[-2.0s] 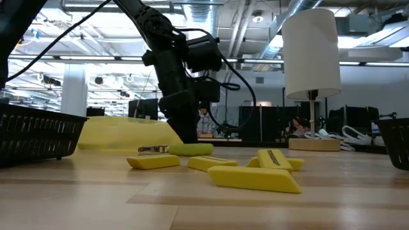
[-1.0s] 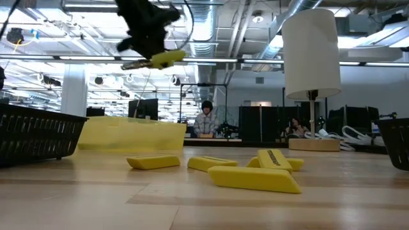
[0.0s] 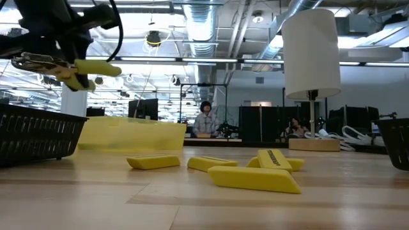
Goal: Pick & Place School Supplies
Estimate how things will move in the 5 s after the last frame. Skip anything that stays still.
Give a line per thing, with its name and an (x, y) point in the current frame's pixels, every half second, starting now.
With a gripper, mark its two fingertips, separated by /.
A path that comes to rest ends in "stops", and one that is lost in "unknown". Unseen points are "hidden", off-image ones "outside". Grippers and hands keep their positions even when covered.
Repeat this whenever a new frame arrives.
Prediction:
yellow-handled metal hole punch: (67, 69) (47, 78) (27, 87) (19, 95) (19, 103) (16, 123) (16, 127) stops
robot's left gripper: (81, 89)/(85, 88) (76, 107)/(81, 106) (31, 109)/(36, 108) (21, 112)/(26, 111) (10, 115)/(24, 113) (19, 113)/(42, 108) (126, 31)/(134, 17) outside outside outside outside

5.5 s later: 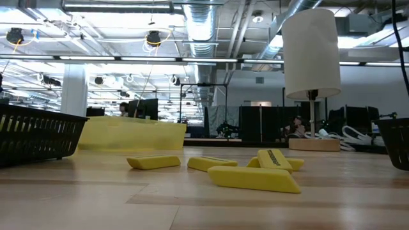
robot's right gripper: outside (190, 7)/(200, 18) (241, 33)/(261, 45) (208, 71)/(241, 89) (242, 116)/(281, 128) (256, 125)/(295, 133) (248, 127)/(285, 134) (252, 140)/(291, 146) (251, 140)/(290, 146) (252, 159)/(291, 167) (255, 160)/(294, 167)

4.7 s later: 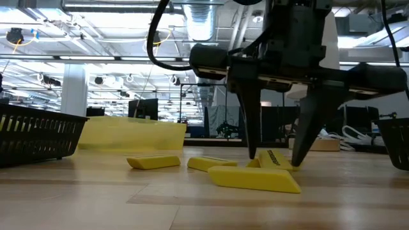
yellow eraser: (274, 161) (274, 161) (278, 162) (282, 162) (283, 118) (327, 38) (377, 5) hidden hidden hidden hidden
robot's right gripper: (255, 160)/(293, 167) (253, 181)/(293, 188) (266, 182)/(296, 186) (275, 184)/(288, 185) (271, 129)/(283, 131) (307, 47)/(318, 49) outside outside outside outside (397, 54)/outside

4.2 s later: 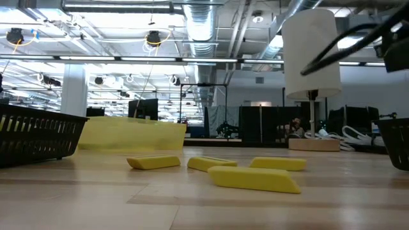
robot's right gripper: outside outside (316, 24)/(324, 26) (225, 34)/(225, 34) (240, 105)/(240, 105) (274, 141)/(274, 141) (274, 149)/(274, 149) (265, 150)/(265, 150) (263, 162)/(263, 162) (269, 165)/(269, 165) (269, 167)/(269, 167)

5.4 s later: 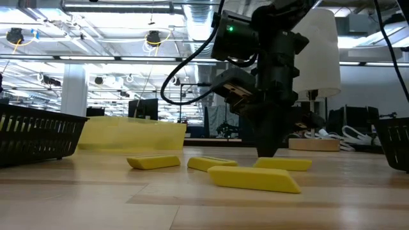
yellow eraser: (282, 164) (287, 165) (291, 165) (291, 165) (291, 165) (291, 165) (291, 165) (292, 165) (292, 165) (290, 159) (295, 165)
robot's right gripper: (262, 164)/(262, 164) (265, 158)/(265, 158) (258, 155)/(258, 155) (272, 152)/(272, 152) (286, 155)/(286, 155) (287, 157)/(287, 157) (278, 154)/(278, 154) (287, 161)/(287, 161) (290, 169)/(290, 169) (283, 171)/(283, 171) (272, 161)/(272, 161)

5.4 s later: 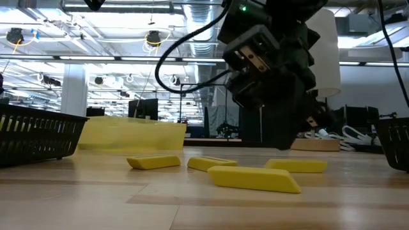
robot's left gripper: outside outside outside outside outside outside outside outside (130, 0)/outside (135, 12)/(133, 2) (140, 22)/(137, 14)
robot's right gripper: (282, 149)/(282, 149) (286, 161)/(286, 161) (281, 165)/(281, 165) (274, 168)/(274, 168) (264, 159)/(264, 159) (277, 62)/(277, 62) (265, 108)/(265, 108) (260, 118)/(260, 118) (258, 108)/(258, 108) (298, 131)/(298, 131) (253, 32)/(253, 32)

